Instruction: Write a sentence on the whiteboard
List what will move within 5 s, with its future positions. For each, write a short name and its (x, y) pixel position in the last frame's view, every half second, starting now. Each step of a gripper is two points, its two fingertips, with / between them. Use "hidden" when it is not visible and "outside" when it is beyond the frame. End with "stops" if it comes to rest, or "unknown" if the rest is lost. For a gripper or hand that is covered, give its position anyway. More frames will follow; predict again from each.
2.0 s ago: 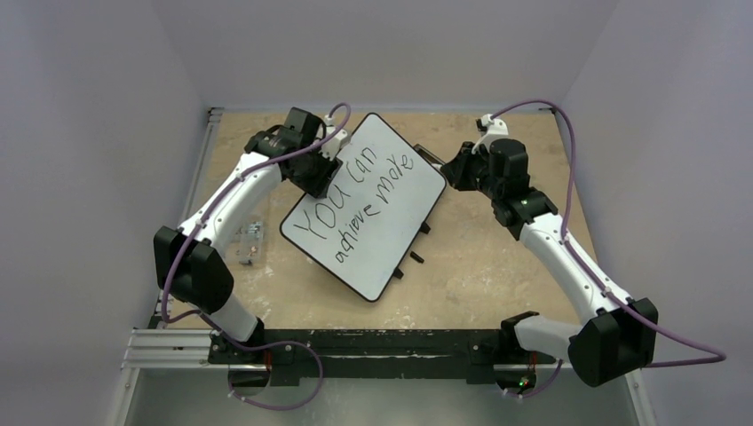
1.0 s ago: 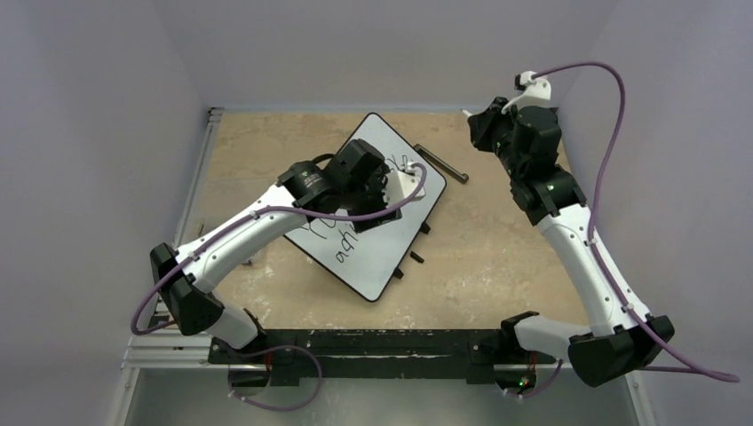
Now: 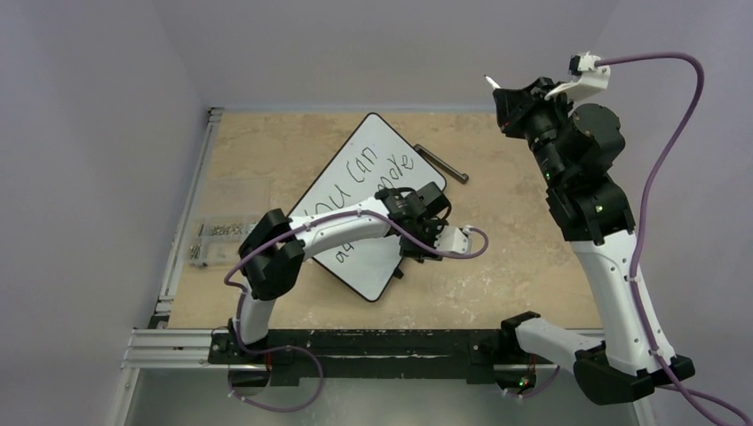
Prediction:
white marker pen: (504, 98) (502, 104) (500, 107) (497, 107) (484, 111) (454, 123) (434, 153) (425, 178) (416, 199) (407, 208) (400, 213)
robot's left gripper: (422, 244)/(419, 257) (420, 250)/(418, 261) (418, 254)/(416, 261) (421, 258)/(421, 258) (426, 225)/(426, 226) (369, 202)/(369, 202) (350, 188)/(350, 188) (354, 200)/(354, 200) (363, 219)/(363, 219) stops
robot's right gripper: (499, 91)/(500, 91) (496, 99)/(497, 99) (494, 101)/(495, 101) (491, 102)/(492, 102) (486, 102)/(487, 102) (449, 117)/(450, 117) (426, 154)/(427, 154) (419, 178)/(420, 178) (414, 199)/(415, 199) (399, 217)/(399, 216) (398, 214)/(398, 213)

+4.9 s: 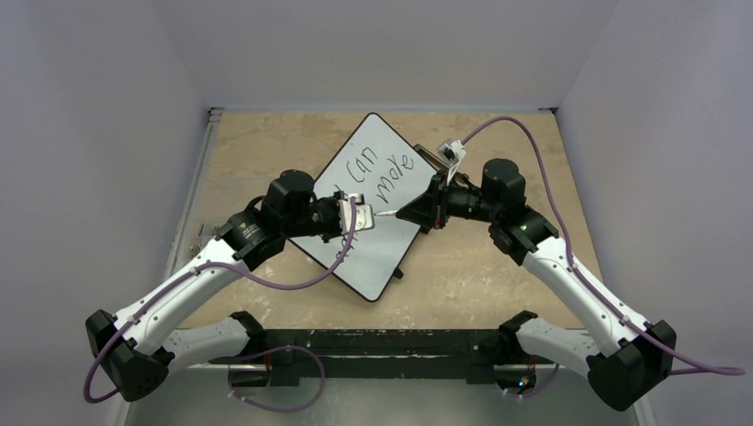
white marker pen: (400, 213) (398, 215) (397, 216) (393, 221) (389, 226) (383, 224) (374, 220) (365, 217) (367, 216) (375, 211) (407, 194)
black marker cap: hidden hidden hidden hidden hidden hidden hidden hidden hidden (360, 211) (392, 189)
robot's left gripper: (364, 219)/(364, 219) (364, 219)/(364, 219) (365, 220)/(365, 220) (367, 225)/(367, 225) (367, 234)/(367, 234) (363, 234)/(363, 234) (352, 233)/(352, 233) (344, 230)/(344, 230) (363, 214)/(368, 233) (368, 202)/(377, 236) (358, 183)/(374, 219)
robot's right gripper: (398, 214)/(398, 213) (397, 214)/(398, 213) (394, 217)/(394, 217) (388, 221)/(389, 221) (381, 231)/(381, 230) (375, 231)/(375, 231) (362, 231)/(363, 231) (355, 227)/(355, 227) (353, 229)/(354, 228) (368, 211)/(369, 211) (404, 191)/(405, 191)

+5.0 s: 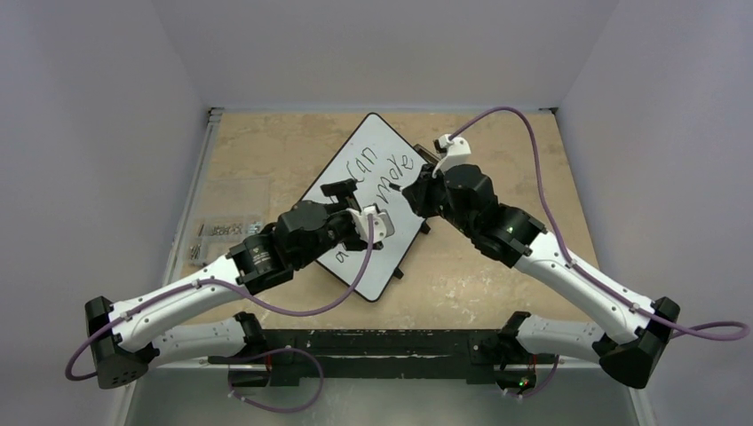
white marker pen: (409, 193) (453, 212) (463, 204) (464, 202) (457, 218) (452, 219) stops
black marker cap: (395, 187) hidden hidden hidden hidden (449, 200) stops
robot's left gripper: (357, 182)/(374, 218) (339, 167)/(361, 198) (331, 162)/(355, 190) (329, 160)/(354, 189) (329, 160)/(354, 188) (316, 153)/(343, 178) (289, 142)/(326, 162) (254, 157)/(297, 166) (242, 210)/(283, 216) (240, 215)/(280, 221) (240, 215)/(280, 221)
robot's right gripper: (406, 190)/(407, 190) (453, 200)/(455, 200) (470, 196)/(471, 196) (465, 198)/(466, 199) (454, 208)/(470, 213) (443, 213)/(462, 218) (434, 201)/(463, 205) (441, 185)/(468, 183) (453, 186)/(481, 181) (459, 219)/(484, 212) (453, 218)/(478, 214)

